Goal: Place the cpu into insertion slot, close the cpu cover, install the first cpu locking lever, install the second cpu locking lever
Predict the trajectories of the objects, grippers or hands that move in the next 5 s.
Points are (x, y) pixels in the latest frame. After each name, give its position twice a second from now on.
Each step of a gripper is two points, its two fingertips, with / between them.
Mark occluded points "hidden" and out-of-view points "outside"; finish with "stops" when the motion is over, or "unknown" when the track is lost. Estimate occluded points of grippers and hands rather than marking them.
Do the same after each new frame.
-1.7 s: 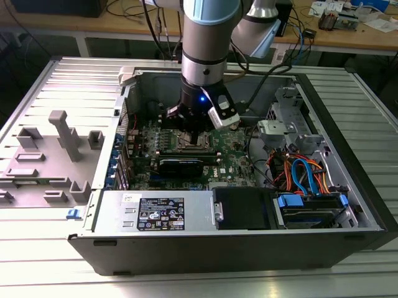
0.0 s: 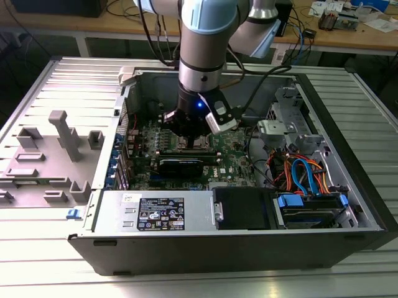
gripper: (190, 146)/(190, 146) (189, 146)/(189, 146) (189, 146)/(188, 146) (189, 146)/(188, 146) (189, 146)/(188, 146) (188, 147)/(188, 147) (186, 146)/(186, 146) (184, 148)/(184, 148) (182, 149)/(182, 149) (181, 149)/(180, 149) (179, 148)/(178, 148)

